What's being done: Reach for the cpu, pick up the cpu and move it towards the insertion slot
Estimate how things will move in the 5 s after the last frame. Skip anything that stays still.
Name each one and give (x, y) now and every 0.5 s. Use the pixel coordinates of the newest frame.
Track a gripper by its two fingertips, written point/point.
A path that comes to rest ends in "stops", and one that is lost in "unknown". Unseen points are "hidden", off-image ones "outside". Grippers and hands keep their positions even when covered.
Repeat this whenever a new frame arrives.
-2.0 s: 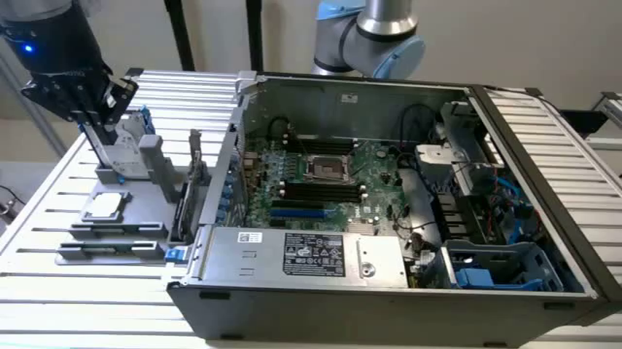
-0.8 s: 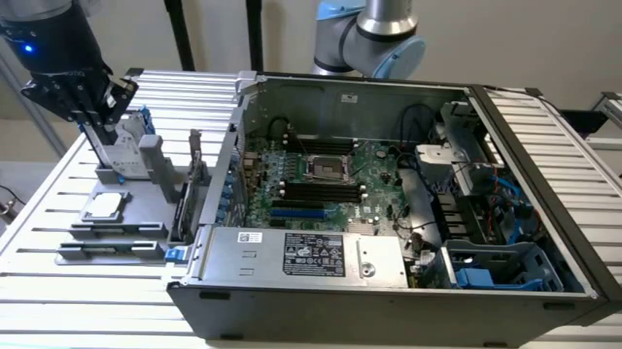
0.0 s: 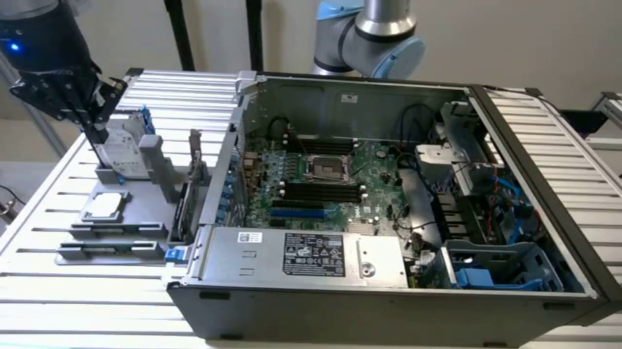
gripper: (102, 141)/(101, 141) (85, 140)/(85, 140) (71, 139)/(71, 139) (69, 138)/(68, 138) (74, 138)/(63, 138) (83, 138)/(53, 137) (89, 138)/(46, 136) (93, 141)/(46, 139) (95, 147)/(48, 146) (96, 154)/(50, 153) (98, 159)/(52, 158)

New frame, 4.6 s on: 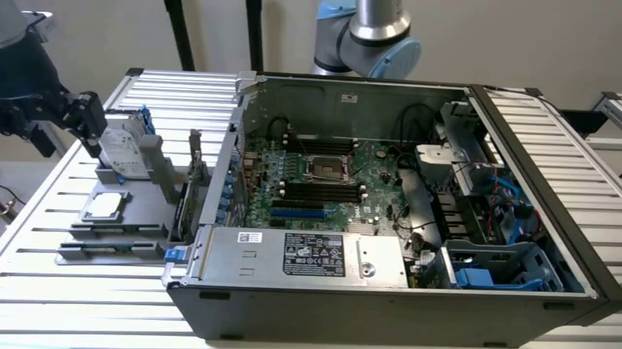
gripper: (96, 155)/(50, 154) (99, 160)/(53, 159) (101, 164)/(56, 164) (103, 168)/(59, 168) (106, 172)/(62, 173) (108, 176)/(65, 177) (110, 180)/(67, 181) (112, 184)/(70, 186) (114, 188)/(72, 190) (116, 192)/(75, 193) (118, 195)/(77, 197)

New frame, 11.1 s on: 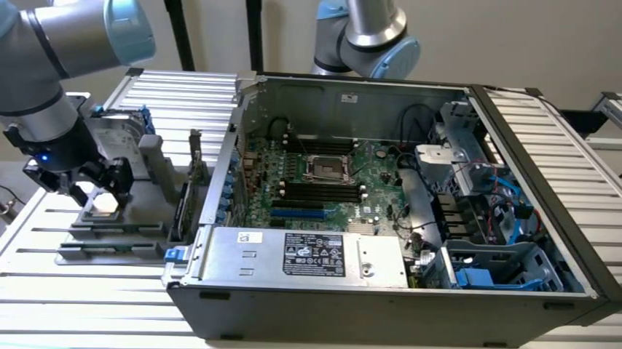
silver square CPU: (104, 206) (104, 206) (104, 206) (104, 206) (104, 206) (104, 206) (104, 206) (104, 206) (103, 203) (100, 198) (94, 189)
gripper: (122, 202)/(84, 203) (122, 205)/(83, 205) (124, 205)/(85, 206) (124, 206)/(85, 206) (124, 205)/(86, 206) (124, 205)/(85, 205) (124, 205)/(85, 206) (120, 206)/(91, 206) (119, 205)/(90, 205) (115, 199)/(86, 199) (110, 191)/(79, 191)

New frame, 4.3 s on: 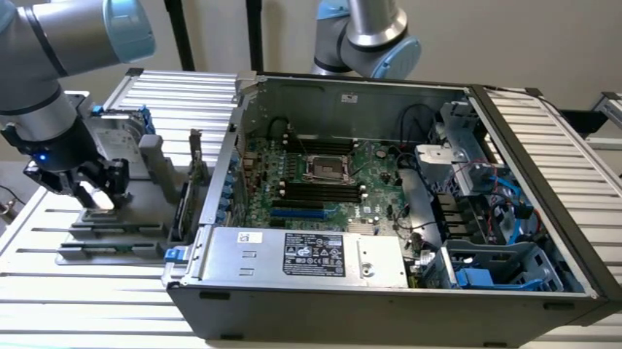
silver square CPU: (102, 202) (97, 192) (91, 183) (85, 174) (80, 165) (83, 154) (91, 142) (100, 131) (110, 119) (123, 109) (138, 100)
gripper: (117, 202)/(88, 202) (112, 194)/(82, 195) (107, 186)/(76, 186) (101, 176)/(69, 177) (97, 167)/(64, 167) (99, 157)/(64, 156) (109, 146)/(73, 145) (120, 134)/(84, 134) (134, 124)/(96, 123) (148, 114)/(110, 113) (164, 105)/(126, 104)

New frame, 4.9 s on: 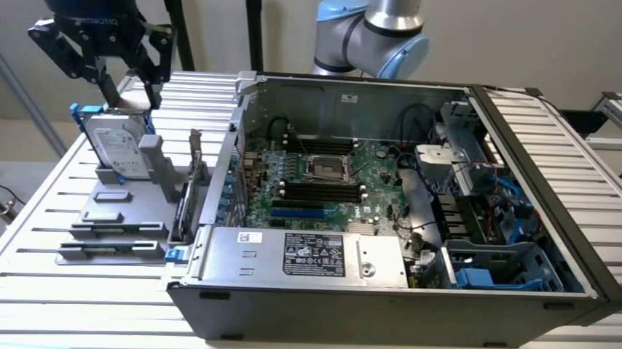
silver square CPU: (135, 101) (152, 97) (169, 94) (181, 91) (198, 88) (217, 89) (235, 89) (254, 89) (272, 88) (285, 88) (296, 87)
gripper: (161, 107)/(123, 106) (178, 100)/(140, 99) (197, 98)/(160, 97) (208, 96)/(171, 95) (227, 94)/(190, 92) (245, 94)/(209, 93) (263, 95)/(227, 94) (280, 96)/(246, 95) (297, 96)/(264, 95) (311, 95)/(278, 94) (322, 93)/(290, 92)

